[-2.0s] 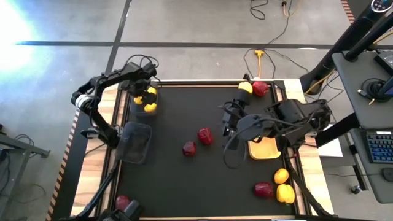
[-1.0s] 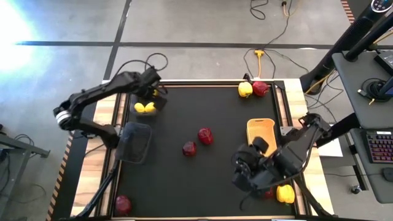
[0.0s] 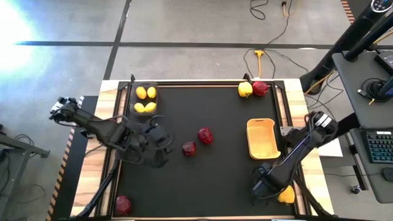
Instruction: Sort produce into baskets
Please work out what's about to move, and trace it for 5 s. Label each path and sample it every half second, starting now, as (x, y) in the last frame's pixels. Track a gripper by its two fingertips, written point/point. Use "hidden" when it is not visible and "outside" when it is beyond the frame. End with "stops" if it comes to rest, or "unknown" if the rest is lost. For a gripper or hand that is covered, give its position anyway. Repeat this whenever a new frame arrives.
orange-yellow oval fruit: hidden (281, 176) (281, 176) (281, 176) (273, 172) (259, 164) (246, 157) (227, 139) (209, 120) (202, 114) (203, 115)
left gripper: (170, 141)/(171, 152) (161, 142)/(158, 157) (161, 143)/(159, 158) (161, 143)/(159, 158) (161, 143)/(159, 158) (161, 142)/(159, 157) (161, 142)/(159, 157) (166, 137)/(167, 151) (170, 132)/(175, 145) (177, 124)/(182, 136) (183, 113)/(186, 127)
right gripper: (270, 173)/(262, 185) (279, 168)/(271, 182) (282, 169)/(274, 182) (283, 170)/(276, 181) (275, 166)/(269, 176) (261, 159)/(256, 170) (247, 152)/(243, 163) (228, 133)/(225, 145) (209, 115)/(208, 126) (202, 108)/(202, 120) (208, 101)/(208, 114)

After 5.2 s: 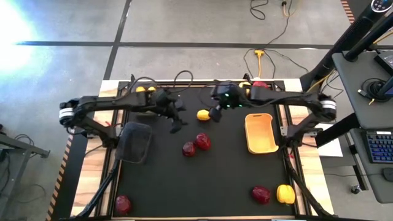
orange-yellow oval fruit: (204, 115) (204, 115) (204, 114) (204, 114) (173, 105) (155, 102) (147, 101) stops
red oblong fruit: (203, 141) (203, 141) (203, 141) (203, 141) (203, 141) (203, 141) (204, 142) (206, 143) (206, 142) (207, 141) (239, 132)
left gripper: (185, 109)/(187, 123) (200, 107)/(198, 121) (203, 107)/(200, 120) (203, 108)/(200, 119) (174, 100)/(172, 111) (156, 97)/(155, 107) (148, 96)/(148, 106) (147, 96)/(150, 106) (147, 96)/(150, 106) (147, 94)/(150, 103) (160, 88)/(164, 99)
right gripper: (212, 96)/(211, 110) (228, 111)/(219, 126) (228, 118)/(220, 133) (225, 122)/(219, 137) (221, 111)/(215, 125) (211, 115)/(208, 130) (205, 126)/(203, 141) (206, 134)/(204, 150) (205, 135)/(204, 150) (206, 133)/(206, 148) (239, 124)/(239, 139)

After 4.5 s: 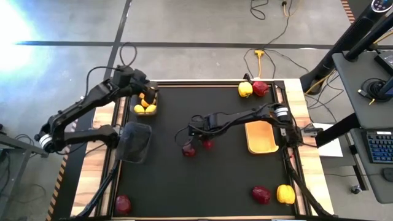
red oblong fruit: (207, 141) (239, 132) (254, 128) (256, 127) (255, 126) (255, 126) (255, 126) (255, 126) (255, 126) (255, 126) hidden
left gripper: (147, 94)/(150, 103) (160, 88)/(164, 99) (172, 100)/(172, 113) (177, 111)/(175, 125) (177, 125)/(178, 138) (177, 136)/(180, 149) (181, 136)/(182, 149) (183, 136)/(184, 149) (181, 134)/(182, 147) (178, 128)/(179, 142) (178, 123)/(181, 136)
right gripper: (206, 133)/(206, 148) (239, 124)/(239, 139) (254, 120)/(254, 136) (256, 119)/(256, 134) (242, 122)/(241, 139) (217, 132)/(214, 148) (201, 138)/(199, 153) (191, 142)/(191, 156) (195, 139)/(195, 153) (209, 135)/(210, 149) (228, 134)/(229, 149)

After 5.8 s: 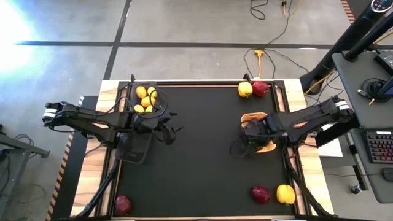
dark red oblong fruit: (261, 195) hidden hidden hidden (253, 139) (260, 136) stops
left gripper: (178, 114)/(184, 126) (183, 116)/(188, 129) (187, 117)/(192, 130) (188, 117)/(193, 130) (185, 117)/(190, 130) (180, 121)/(184, 135) (176, 120)/(181, 133) (171, 118)/(175, 131) (167, 112)/(172, 124) (170, 110)/(176, 121) (173, 109)/(178, 120)
right gripper: (258, 134)/(259, 149) (255, 165)/(252, 179) (256, 186)/(250, 200) (259, 174)/(254, 188) (254, 132)/(251, 147) (258, 126)/(257, 141) (250, 106)/(248, 122) (255, 81)/(247, 94) (263, 81)/(251, 91) stops

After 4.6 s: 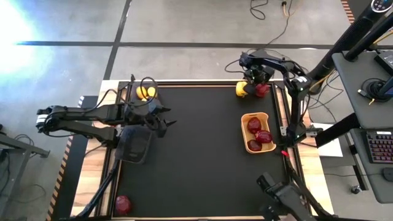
red oblong fruit: (254, 125) (254, 125) (254, 125) (254, 125) (244, 127) stops
red pomegranate: (260, 89) (259, 89) (257, 95) (258, 118) (255, 120) stops
left gripper: (171, 109)/(177, 121) (173, 109)/(178, 120) (177, 106)/(181, 117) (179, 109)/(182, 121) (179, 118)/(181, 131) (177, 118)/(178, 131) (171, 139)/(172, 153) (135, 190)/(122, 195) (132, 203)/(117, 207) stops
right gripper: (265, 83)/(253, 93) (264, 83)/(253, 93) (262, 88)/(251, 99) (260, 111)/(255, 125) (257, 112)/(252, 127) (254, 111)/(250, 127) (244, 103)/(241, 120) (234, 112)/(232, 128) (233, 138)/(228, 153) (231, 139)/(227, 155) (230, 141)/(226, 156)

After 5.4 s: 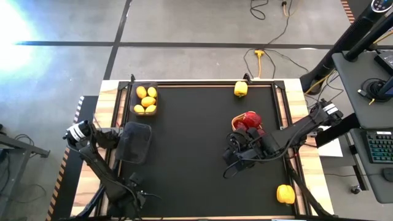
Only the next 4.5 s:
dark red apple: hidden hidden (199, 149) (203, 150) (202, 151) (200, 150) (203, 147) (209, 142) (234, 135) (250, 134)
left gripper: (131, 203)/(117, 207) (171, 165)/(163, 177) (196, 145)/(193, 159) (203, 143)/(200, 158) (194, 143)/(191, 158) (180, 143)/(178, 157) (176, 143)/(176, 156) (178, 143)/(181, 154) (180, 141)/(184, 152) (181, 140)/(186, 151)
right gripper: (228, 142)/(225, 158) (237, 157)/(232, 172) (243, 179)/(237, 194) (234, 170)/(229, 184) (214, 151)/(212, 166) (203, 143)/(203, 159) (204, 139)/(205, 155) (209, 134)/(209, 149) (234, 128)/(234, 142) (246, 122)/(246, 138)

